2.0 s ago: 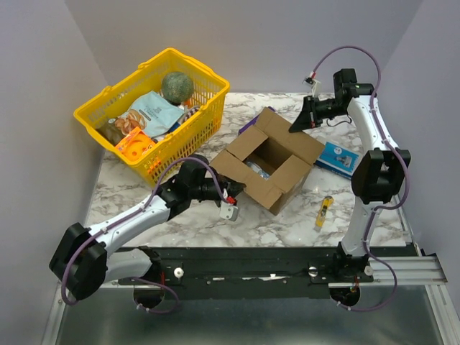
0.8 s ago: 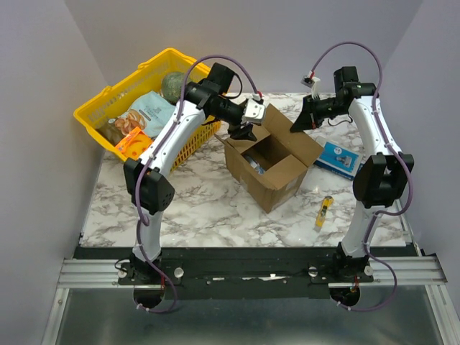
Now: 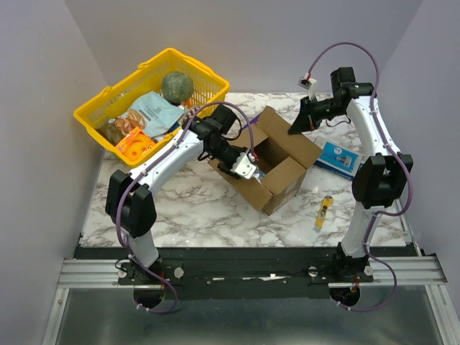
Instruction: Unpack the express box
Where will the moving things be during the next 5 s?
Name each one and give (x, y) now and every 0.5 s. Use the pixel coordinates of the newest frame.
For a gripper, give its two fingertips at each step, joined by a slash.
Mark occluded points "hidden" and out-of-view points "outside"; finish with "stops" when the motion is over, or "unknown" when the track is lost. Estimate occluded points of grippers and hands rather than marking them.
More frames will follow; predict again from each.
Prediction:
brown cardboard box: (269, 160) (276, 157) (269, 155) (262, 153) (259, 156) (255, 158) (255, 160) (268, 161) (290, 165) (292, 165) (287, 169)
red and silver carton: (259, 173) (264, 170) (260, 168) (257, 165) hidden hidden hidden (271, 145) (327, 125) (354, 174) (336, 187)
robot's left gripper: (250, 168)/(244, 178) (253, 171)/(253, 171) (253, 176)/(253, 176) (249, 175)/(249, 175) (245, 152)/(247, 163) (214, 140)/(224, 151) (211, 140)/(222, 150) (210, 140)/(221, 150) (228, 127)/(242, 139) (247, 142)/(262, 152) (259, 148)/(259, 148)
robot's right gripper: (290, 132)/(290, 132) (292, 124)/(296, 121) (268, 147)/(269, 144) (263, 163)/(266, 153) (253, 168)/(256, 155) (248, 185)/(249, 171) (249, 173)/(249, 168) (265, 142)/(267, 137) (324, 118)/(330, 116) (353, 168)/(359, 170) (334, 151)/(351, 149)

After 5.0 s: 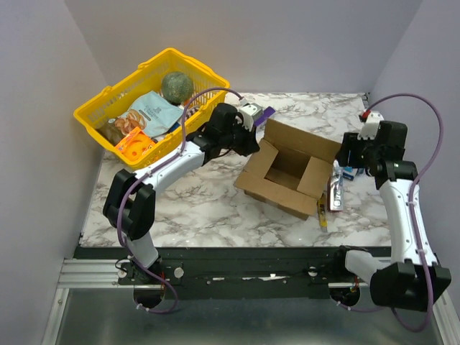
brown cardboard box: (287, 169) (281, 174) (272, 188) (263, 190) (254, 192) (250, 189) (254, 178) (253, 174) (250, 179) (252, 169) (265, 137)
red and silver carton: (336, 186) (335, 195) (334, 196) (334, 193) stops
red foil pouch: hidden hidden (262, 200) (259, 202) (255, 204) hidden (249, 185) (259, 175) (269, 169) (271, 155) (271, 143)
robot's left gripper: (259, 148)/(259, 149) (259, 152)/(263, 154) (256, 160)/(256, 160) (238, 158)/(238, 158) (236, 164)/(236, 164) (231, 157)/(231, 157) (230, 154)/(230, 154) (241, 128)/(241, 128) (229, 121)/(245, 123) (216, 119)/(233, 124) (210, 132)/(226, 147)
robot's right gripper: (336, 155)/(353, 155) (287, 169)/(296, 159) (277, 188)/(284, 174) (253, 202)/(256, 184) (248, 207)/(254, 186) (246, 212)/(256, 197) (251, 197)/(251, 196) (261, 169)/(261, 169) (263, 165)/(263, 165) (258, 148)/(258, 148) (263, 140)/(263, 140)

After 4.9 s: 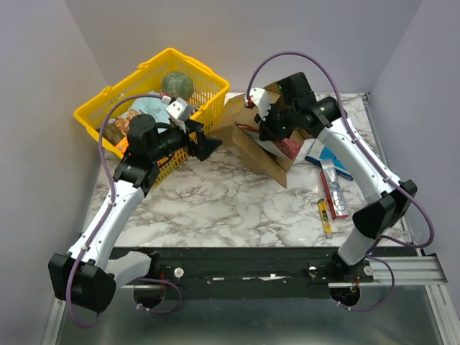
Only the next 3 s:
brown cardboard box: (264, 134) (268, 150) (275, 155) (281, 160) stops
red foil pouch: (270, 141) (276, 152) (313, 136) (350, 120) (354, 169) (353, 186) (350, 191)
robot's left gripper: (205, 125)/(222, 140) (219, 136)/(234, 145) (220, 137)/(235, 144) (219, 135)/(235, 142) (217, 133)/(233, 142) (217, 135)/(233, 144) (214, 126)/(230, 138)
robot's right gripper: (261, 136)/(261, 136) (267, 151)/(267, 151) (302, 145)/(302, 145) (351, 109)/(351, 109) (354, 167)/(354, 167) (343, 181)/(357, 176) (348, 118)/(376, 116)

